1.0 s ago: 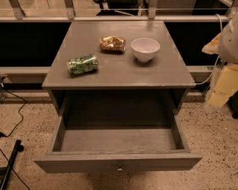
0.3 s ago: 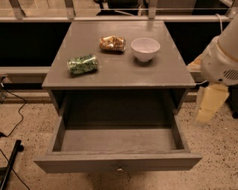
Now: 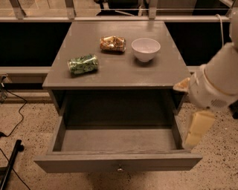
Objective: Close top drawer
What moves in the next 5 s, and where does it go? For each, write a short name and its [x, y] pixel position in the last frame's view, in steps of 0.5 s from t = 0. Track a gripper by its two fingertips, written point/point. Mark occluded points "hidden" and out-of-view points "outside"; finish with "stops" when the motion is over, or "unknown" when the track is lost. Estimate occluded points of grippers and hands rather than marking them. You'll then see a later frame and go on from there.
gray wooden drawer: [119, 132] [119, 132] [119, 132] [119, 132] [119, 132] [119, 132] [119, 128] [119, 120] [119, 109] stops
robot gripper with yellow fingers: [174, 88]/[187, 147] [163, 137]/[168, 169] [160, 166]/[161, 178] [158, 174]/[158, 178] [152, 172]/[152, 175] [145, 169]/[145, 172] [141, 161]/[141, 164] [138, 153]/[138, 156] [138, 148]/[138, 150] [136, 141]/[136, 144] [136, 134]/[136, 136]

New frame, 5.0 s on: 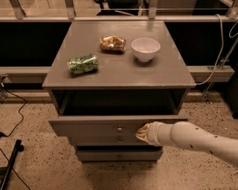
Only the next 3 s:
gray wooden drawer: [119, 108] [119, 104] [119, 101] stops
robot gripper with yellow fingers: [136, 134]/[136, 136] [135, 130]/[135, 133] [132, 129]/[132, 131] [133, 128]/[133, 130] [133, 128]/[133, 130] [135, 129]/[135, 131] [142, 131]/[141, 134]

